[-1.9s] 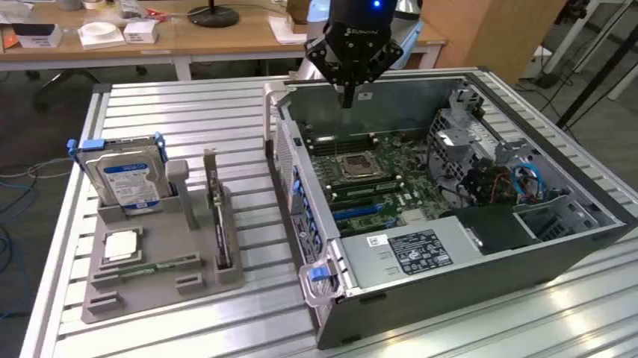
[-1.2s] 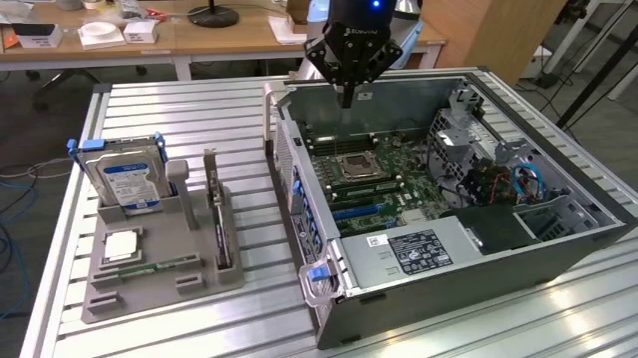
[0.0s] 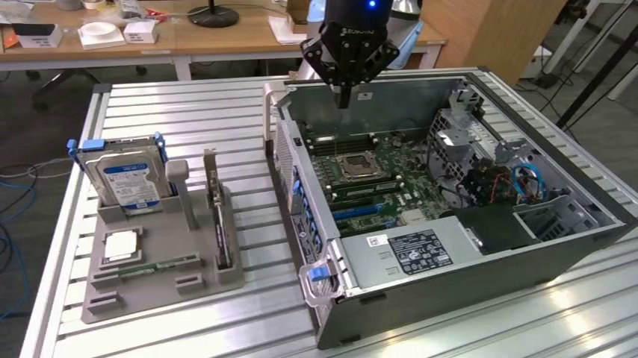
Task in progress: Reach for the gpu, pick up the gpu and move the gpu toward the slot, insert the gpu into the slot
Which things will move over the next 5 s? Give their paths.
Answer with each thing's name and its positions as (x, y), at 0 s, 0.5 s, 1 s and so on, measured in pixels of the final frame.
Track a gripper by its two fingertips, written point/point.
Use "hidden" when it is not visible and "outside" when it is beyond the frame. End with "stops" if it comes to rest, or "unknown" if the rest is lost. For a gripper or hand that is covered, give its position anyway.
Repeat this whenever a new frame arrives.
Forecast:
gripper: (341, 106)/(340, 106) (338, 106)/(338, 106) (335, 106)/(335, 106) (328, 107)/(328, 107) (322, 108)/(322, 108) (322, 108)/(322, 108) (321, 109)/(321, 109) (316, 110)/(316, 110) (313, 111)/(313, 111) (308, 112)/(308, 112) (304, 113)/(304, 113)

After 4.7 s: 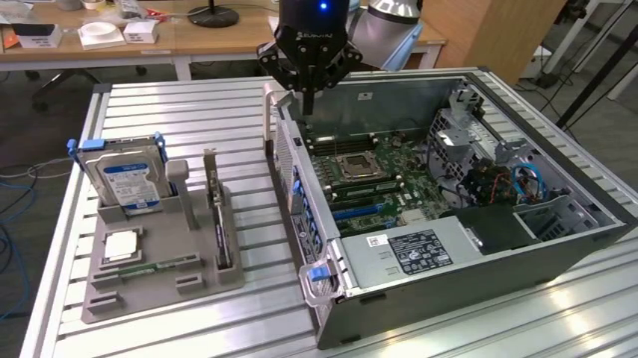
gripper: (306, 112)/(306, 112) (303, 113)/(302, 113) (299, 113)/(299, 113) (295, 114)/(295, 114) (294, 114)/(293, 114) (290, 115)/(290, 115) (285, 115)/(285, 115) (279, 116)/(279, 116) (273, 117)/(273, 117) (267, 117)/(266, 117) (260, 118)/(260, 118)

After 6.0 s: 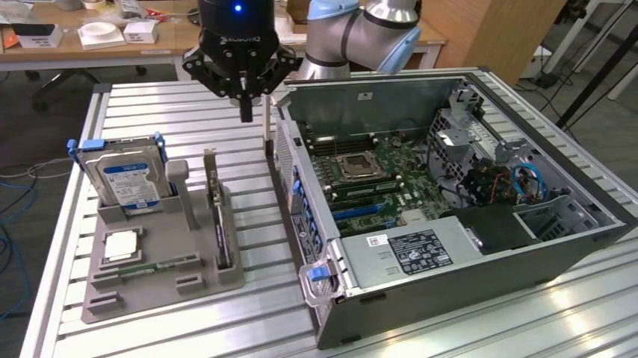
gripper: (247, 120)/(247, 120) (239, 121)/(239, 121) (231, 121)/(231, 122) (223, 122)/(223, 122) (215, 123)/(215, 123) (206, 124)/(206, 124) (201, 125)/(201, 125) (201, 125)/(201, 125) (201, 125)/(201, 125) (204, 125)/(197, 125) (212, 124)/(189, 125)

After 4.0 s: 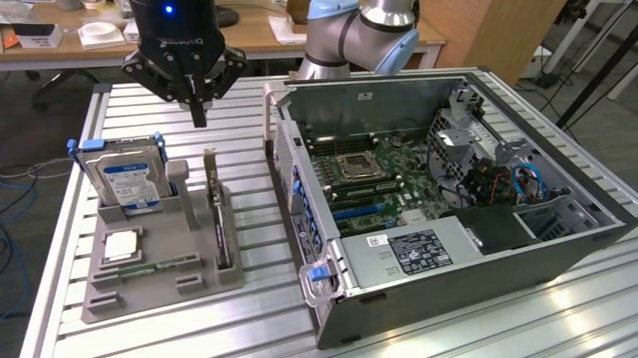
gripper: (201, 125)/(201, 125) (204, 125)/(197, 125) (212, 124)/(189, 125) (216, 123)/(185, 125) (216, 124)/(185, 126) (216, 124)/(185, 126) (216, 125)/(185, 127) (216, 126)/(185, 128) (217, 128)/(186, 130) stops

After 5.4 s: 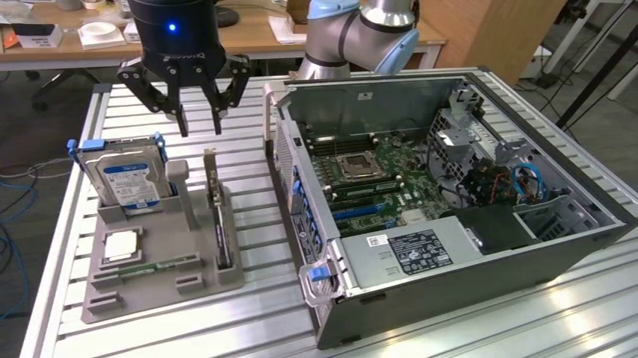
gripper: (217, 132)/(187, 134) (217, 133)/(187, 135) (218, 134)/(187, 137) (218, 136)/(188, 138) (218, 137)/(188, 140) (218, 139)/(188, 141) (219, 142)/(189, 144) stops

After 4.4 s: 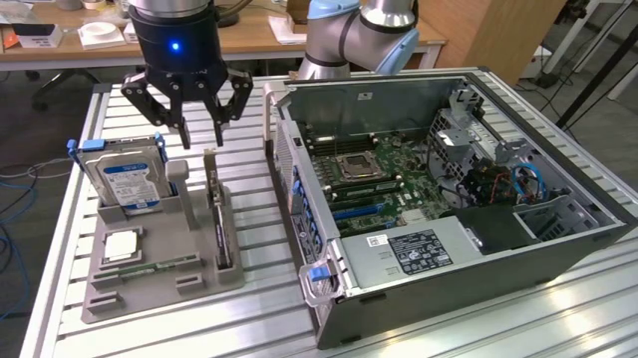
gripper: (219, 144)/(189, 146) (219, 146)/(189, 148) (220, 148)/(190, 151) (220, 150)/(190, 153) (220, 152)/(190, 154) (220, 154)/(190, 156) (221, 157)/(191, 160) (221, 160)/(191, 163) (222, 162)/(191, 165) stops

